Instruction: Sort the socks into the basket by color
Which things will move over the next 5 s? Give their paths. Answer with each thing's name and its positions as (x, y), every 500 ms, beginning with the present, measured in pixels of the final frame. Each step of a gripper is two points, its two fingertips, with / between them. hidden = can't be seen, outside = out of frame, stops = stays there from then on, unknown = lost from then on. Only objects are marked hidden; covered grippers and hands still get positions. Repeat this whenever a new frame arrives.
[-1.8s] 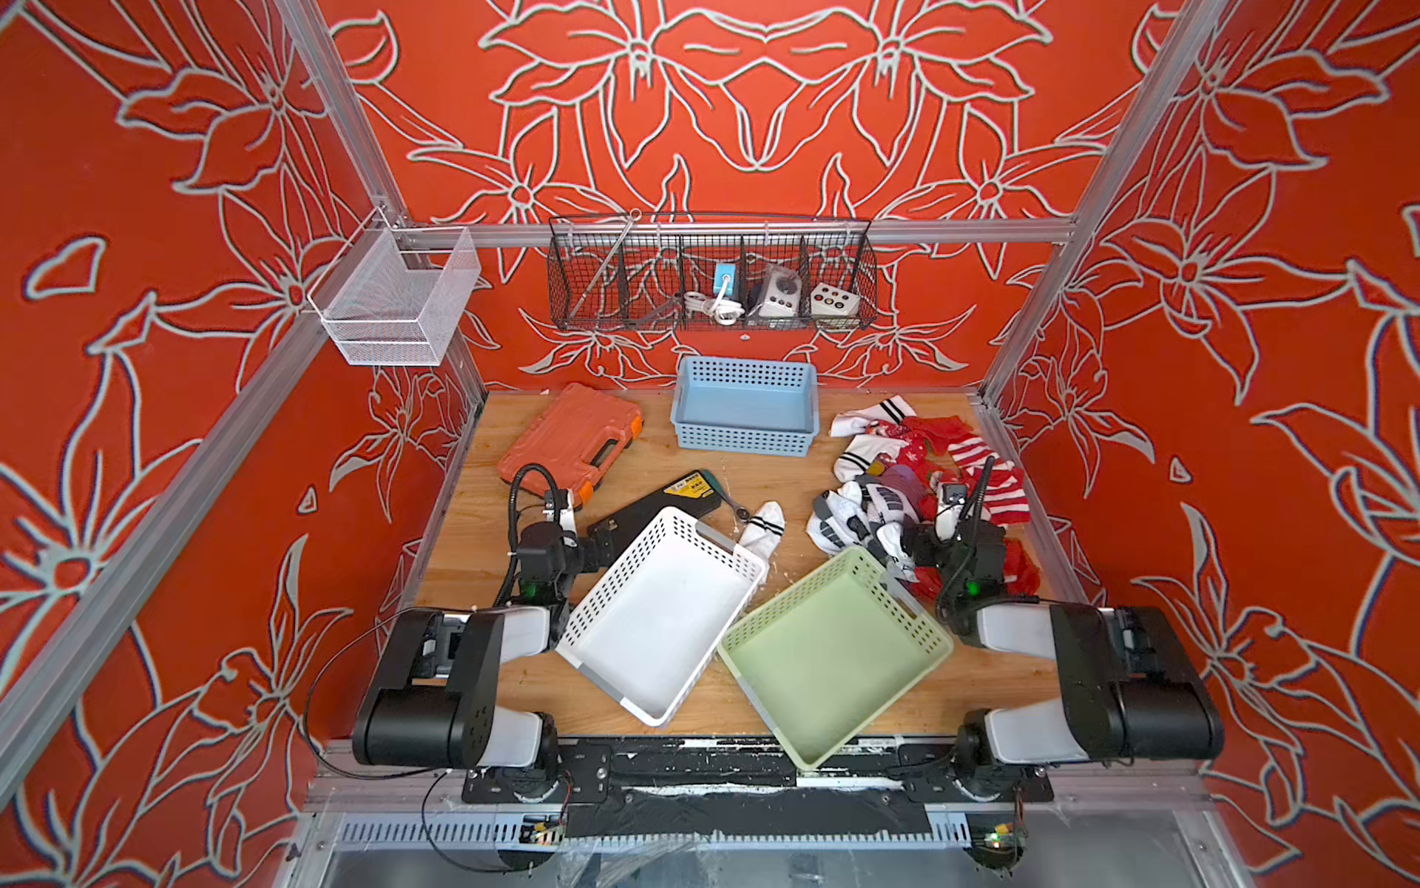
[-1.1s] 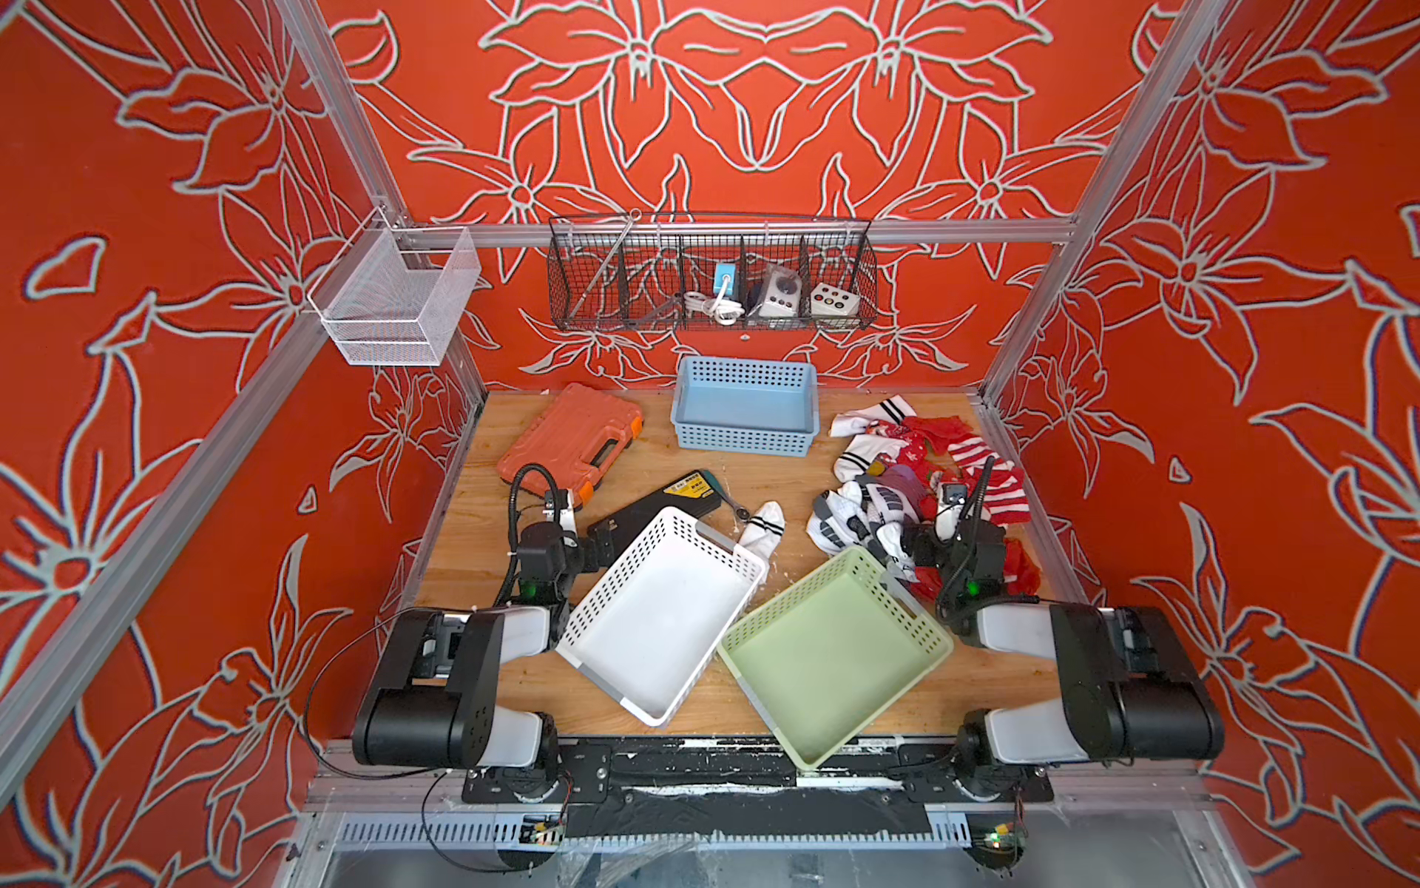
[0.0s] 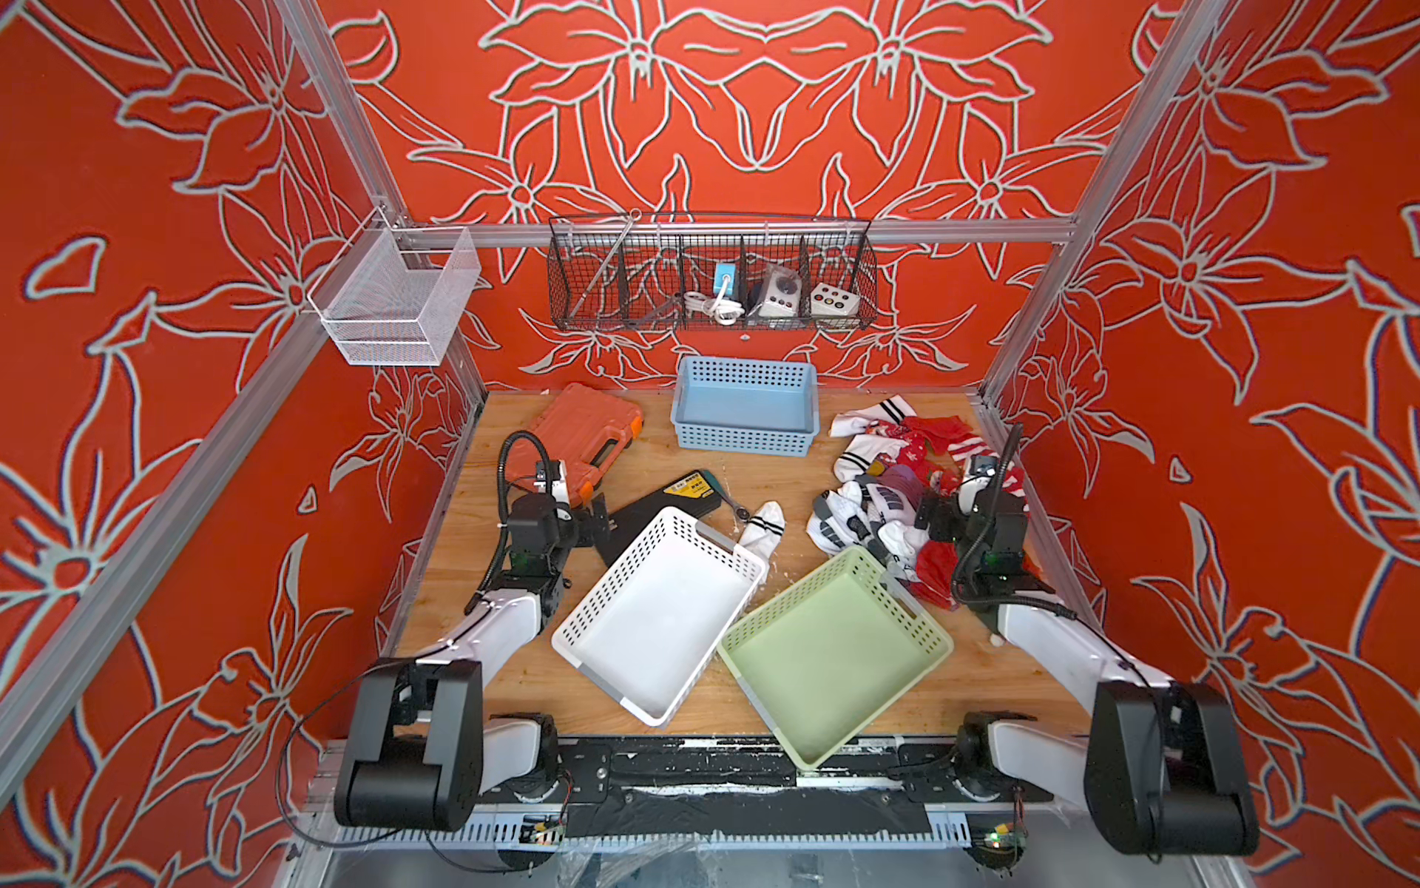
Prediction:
small plain white sock: (901, 544) (901, 544) (901, 544) (901, 544) (901, 544) (901, 544) (905, 530) (903, 517) (867, 567) (840, 620) (850, 656)
left gripper: (610, 533)/(606, 508) (614, 490)/(611, 464) (632, 471)/(630, 444) (660, 480)/(658, 455) (670, 477)/(667, 455) (674, 477)/(672, 455) (678, 477)/(675, 456) (681, 478)/(679, 458) (689, 483)/(686, 462) (696, 486)/(694, 464) (702, 490)/(700, 468)
right gripper: (919, 526)/(923, 502) (920, 511)/(926, 486) (911, 511)/(917, 487) (887, 525)/(892, 501) (876, 525)/(881, 503) (880, 529)/(886, 512) (894, 518)/(899, 506) (900, 511)/(903, 500) (864, 562)/(867, 553) (827, 608)/(834, 600) (818, 577)/(821, 557)

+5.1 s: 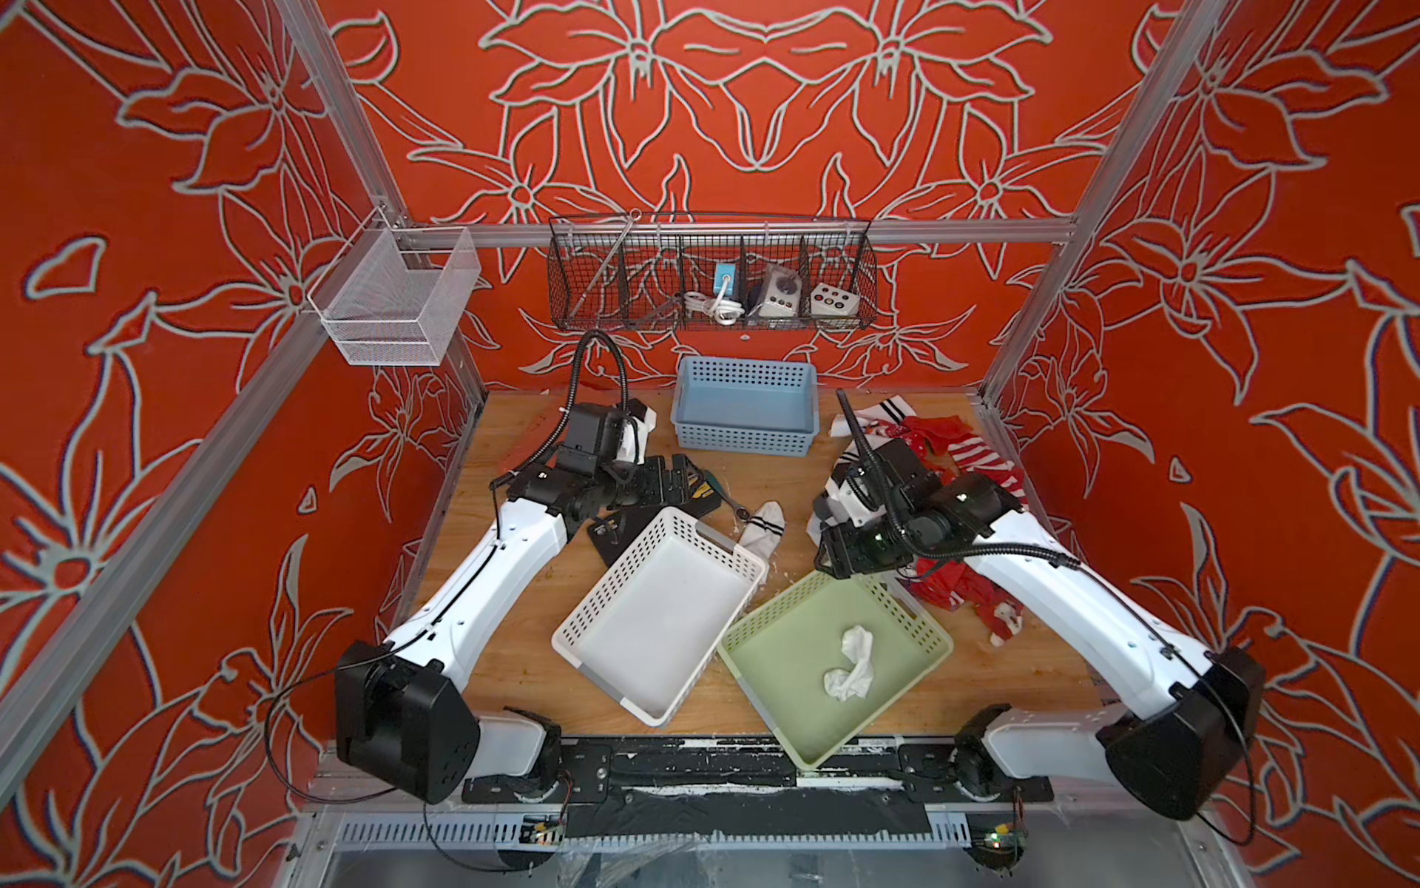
white and grey patterned sock: hidden (887, 524) (888, 523) (891, 521) (894, 518) (898, 517) (905, 522) (900, 537) (892, 567) (870, 595) (848, 624)
left gripper: (703, 491)/(701, 468) (721, 497)/(719, 477) (726, 497)/(724, 479) (729, 496)/(727, 478) (734, 495)/(732, 477) (742, 494)/(738, 477) (751, 492)/(747, 476) (764, 493)/(759, 480) (765, 494)/(760, 480) (761, 500)/(758, 485) (758, 506)/(755, 489)
right gripper: (816, 568)/(819, 546) (854, 504)/(856, 482) (862, 505)/(864, 487) (866, 501)/(870, 490) (875, 493)/(879, 485) (888, 483)/(891, 474) (907, 480)/(910, 470) (922, 496)/(923, 485) (908, 533)/(913, 525) (869, 581)/(876, 574) (830, 629)/(838, 624)

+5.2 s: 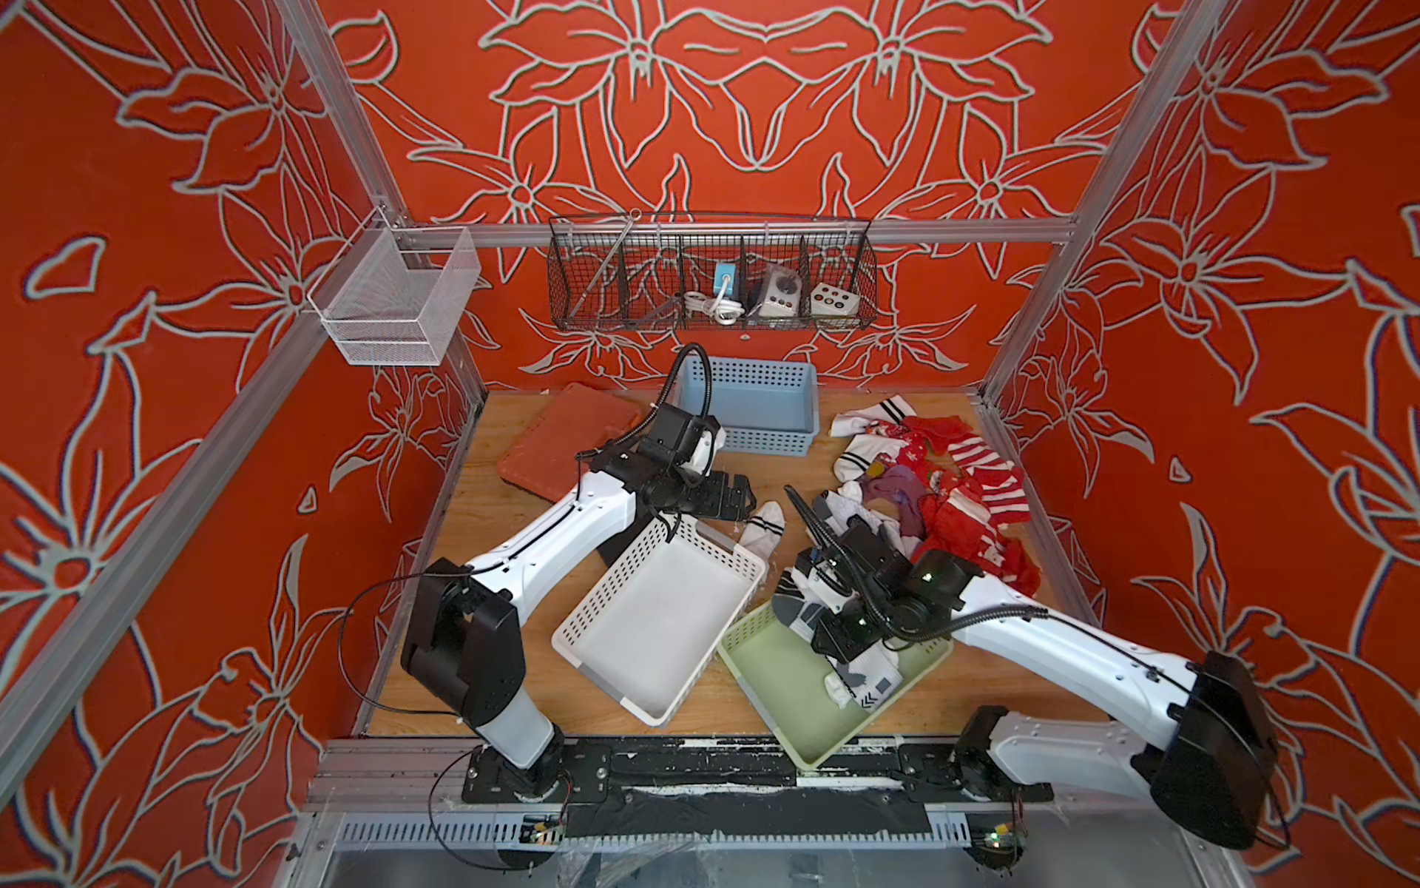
white sock with two black stripes: (761, 533) (761, 533) (761, 533) (761, 533) (761, 533) (761, 533) (761, 533) (761, 533) (764, 511) (768, 488) (782, 549)
left gripper: (757, 508)/(754, 491) (757, 508)/(754, 491) (757, 508)/(754, 491) (766, 510)/(764, 493) (771, 516)/(773, 496) (777, 528)/(788, 508) (770, 537)/(783, 524) (770, 533)/(781, 526) (777, 506)/(785, 498) (783, 480)/(790, 471) (798, 539)/(804, 530)
right gripper: (814, 648)/(823, 644) (812, 632)/(823, 633) (810, 616)/(823, 622) (802, 639)/(812, 644) (788, 631)/(803, 641) (810, 579)/(825, 599) (832, 559)/(850, 584) (834, 555)/(852, 582) (838, 549)/(854, 576) (841, 544)/(856, 571) (856, 532)/(867, 559)

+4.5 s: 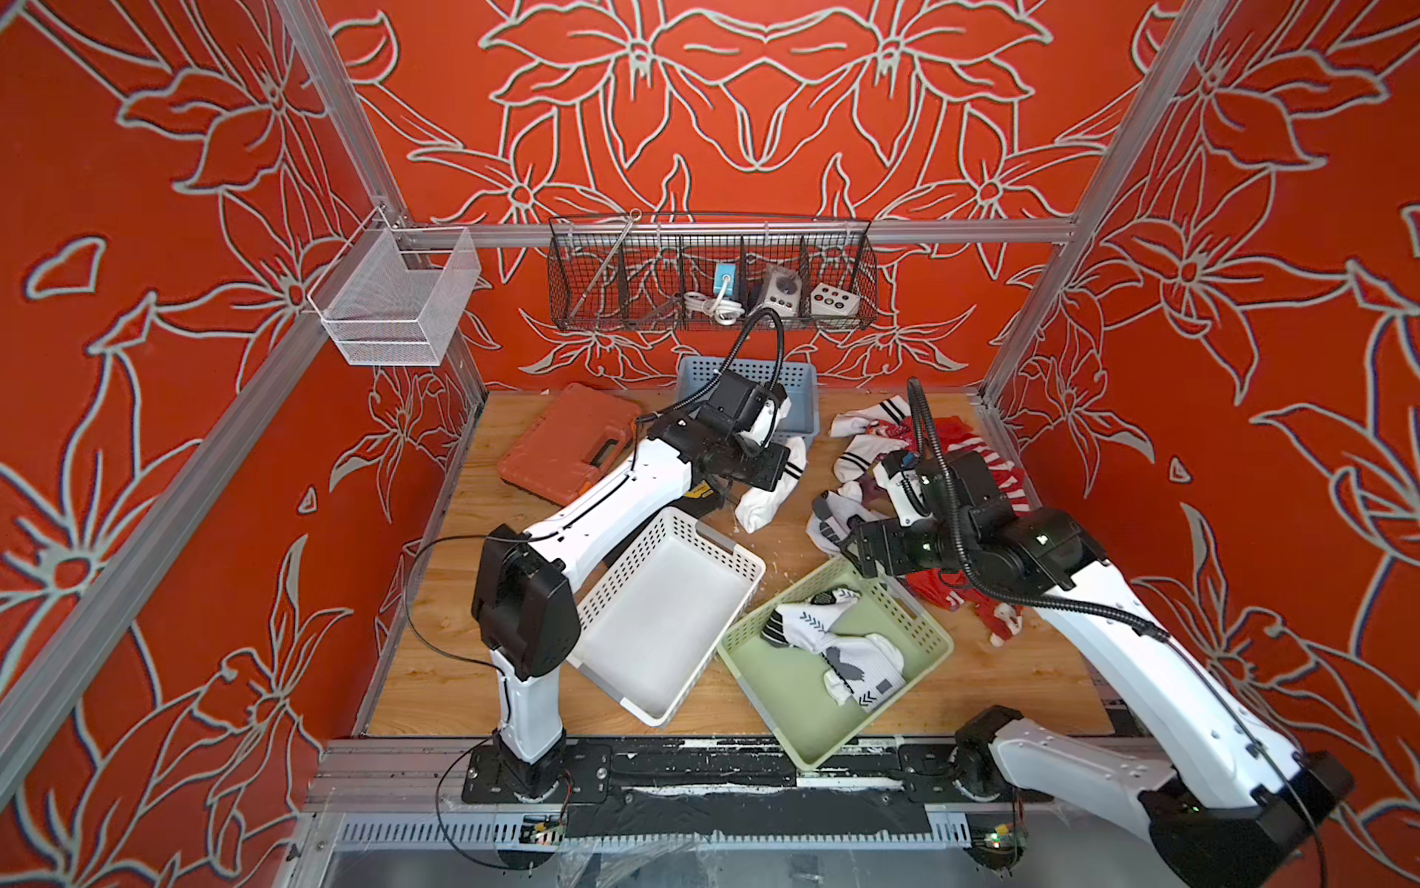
white sock with two black stripes: (768, 488) (782, 549) (797, 609) (811, 639) (807, 659) stops
red sock with white trim: (945, 555) (945, 555) (945, 555) (945, 555) (945, 555) (945, 555) (945, 555) (945, 555) (938, 550) (906, 528) (887, 524)
red Santa sock: hidden hidden hidden hidden (954, 539) (954, 539) (954, 539) (954, 539) (951, 538) (938, 529) (925, 524)
left gripper: (783, 480)/(790, 471) (798, 539)/(804, 530) (812, 598)/(819, 589) (828, 626)/(838, 616) (828, 649)/(840, 637) (805, 597)/(818, 581) (773, 517)/(783, 499) (749, 479)/(755, 461) (746, 490)/(752, 472) (770, 512)/(781, 490) (823, 539)/(839, 522)
right gripper: (841, 544)/(856, 571) (856, 532)/(867, 559) (870, 521)/(877, 548) (879, 512)/(886, 538) (879, 511)/(887, 536) (885, 498)/(893, 521) (902, 487)/(910, 509) (932, 499)/(943, 516) (928, 499)/(936, 508) (902, 479)/(907, 488) (887, 475)/(892, 484)

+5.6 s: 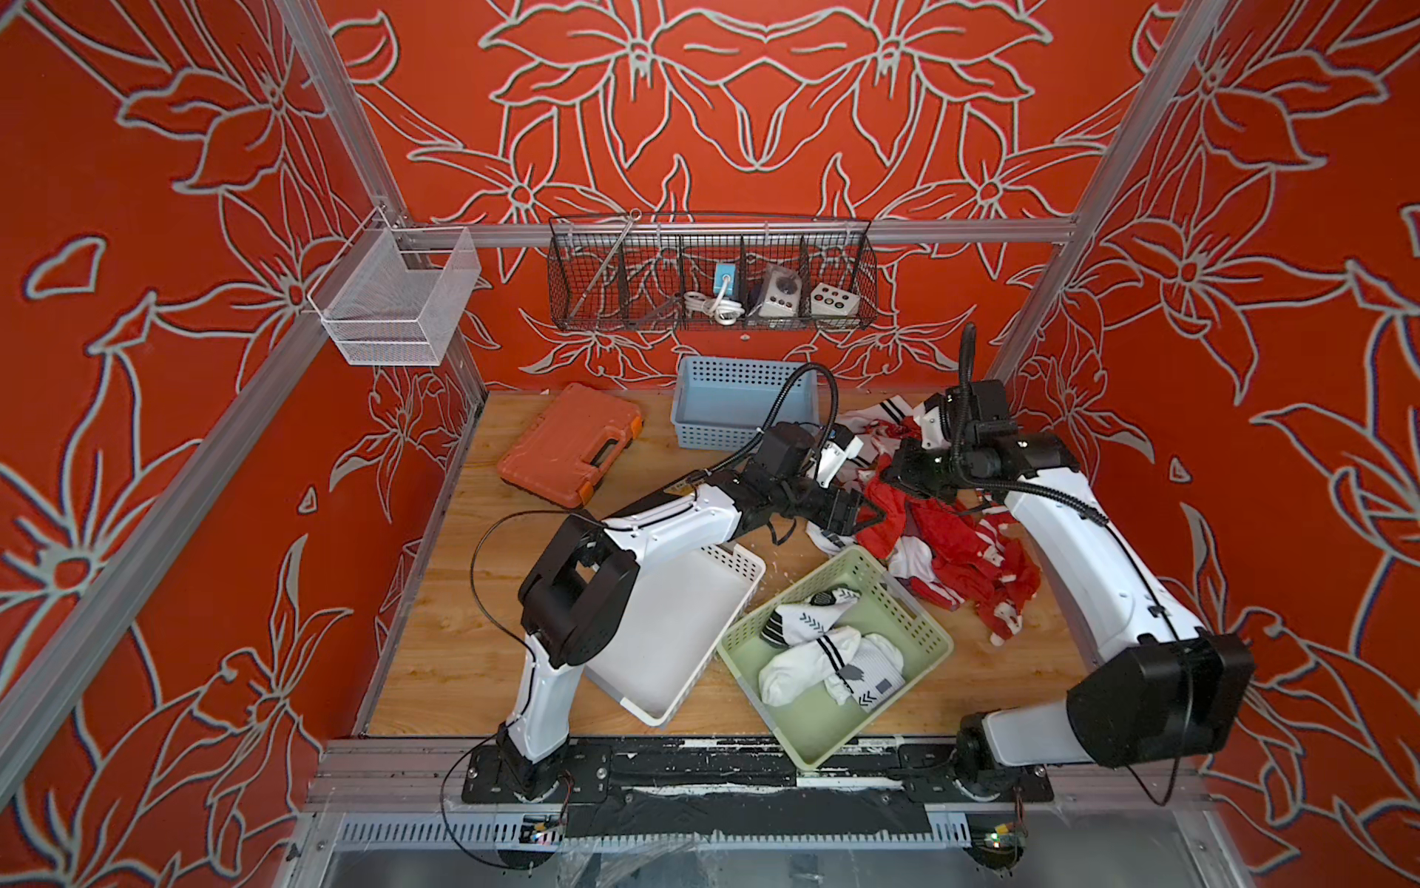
red sock with white trim: (879, 519) (829, 514) (779, 508) (734, 512) (707, 553) (680, 594) (677, 589) stops
red Santa sock: (916, 519) (906, 517) (896, 515) (887, 514) (885, 517) (883, 521) (882, 520) (876, 522) (837, 486) (789, 483) (750, 486)
left gripper: (872, 524)/(879, 513) (825, 512)/(831, 502) (779, 500)/(784, 491) (737, 498)/(742, 489) (718, 535)/(724, 525) (699, 572)/(706, 561) (708, 542)/(715, 520) (721, 522)/(728, 502) (734, 508)/(741, 491) (752, 513)/(759, 494) (759, 511)/(766, 493)
right gripper: (881, 473)/(885, 482) (874, 466)/(879, 480) (867, 459)/(873, 479) (860, 456)/(867, 480) (854, 473)/(864, 496) (848, 491)/(861, 511) (856, 495)/(866, 507) (865, 482)/(870, 491) (841, 462)/(843, 471) (793, 464)/(795, 473) (757, 471)/(759, 480)

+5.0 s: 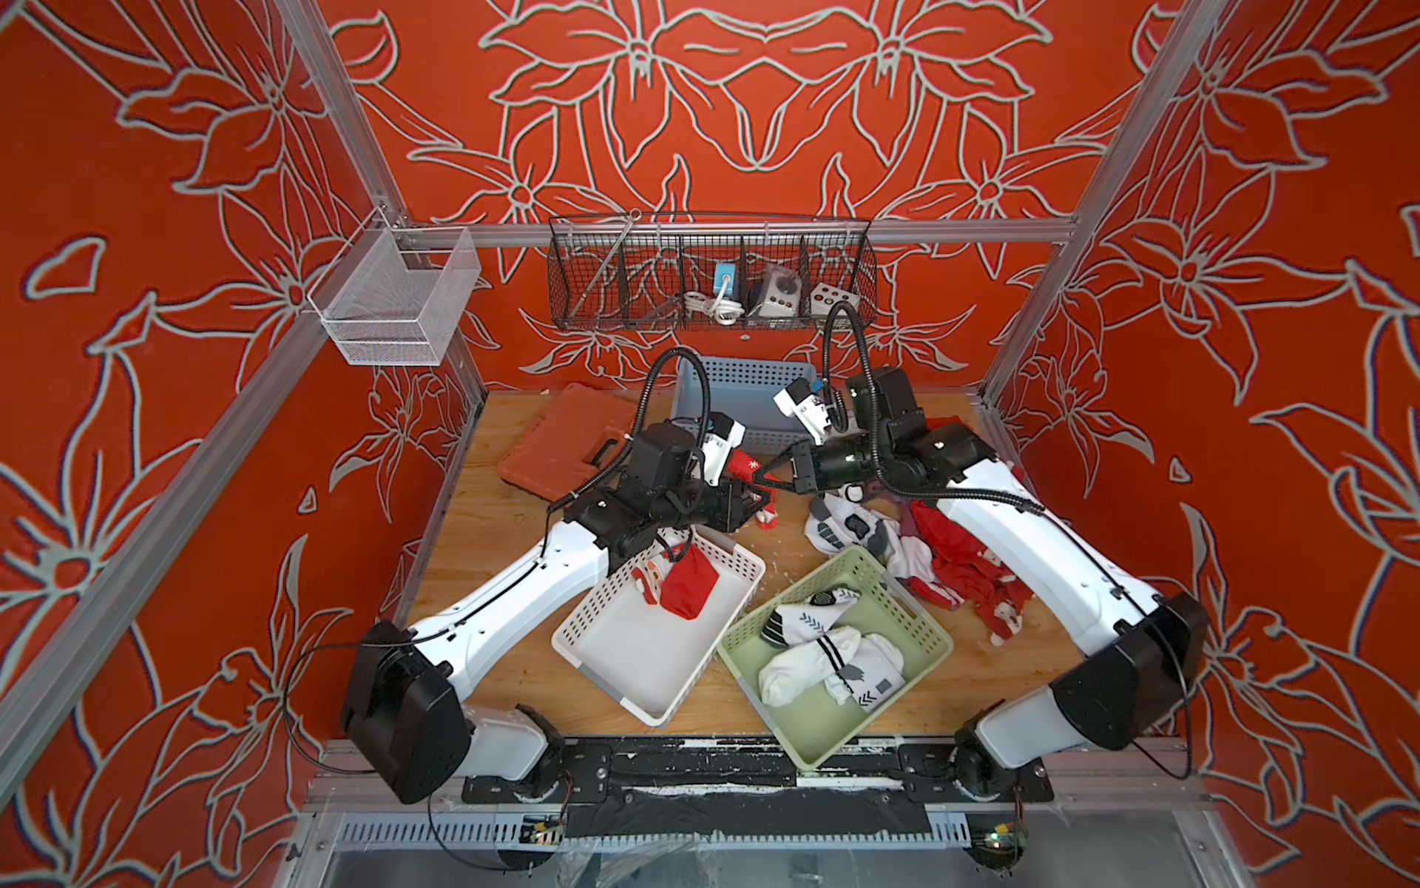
red Santa sock: (750, 486) (714, 517) (681, 559) (654, 619) stops
red sock with white pattern: (947, 531) (947, 531) (947, 531) (947, 531) (947, 531) (947, 531) (947, 531) (947, 531) (927, 515) (876, 491) (845, 488)
left gripper: (759, 511)/(766, 493) (719, 531)/(724, 518) (686, 566)/(691, 555) (663, 622)/(672, 610) (678, 591)/(693, 573) (698, 553)/(709, 533) (717, 530)/(725, 507) (730, 528)/(737, 504) (750, 531)/(760, 507) (795, 536)/(808, 514) (825, 537)/(839, 515)
right gripper: (757, 471)/(759, 480) (780, 453)/(784, 466) (823, 450)/(827, 468) (894, 471)/(896, 495) (905, 472)/(908, 496) (915, 474)/(919, 497) (913, 480)/(919, 501) (906, 486)/(914, 502) (908, 476)/(913, 484) (879, 460)/(881, 469) (850, 462)/(852, 471)

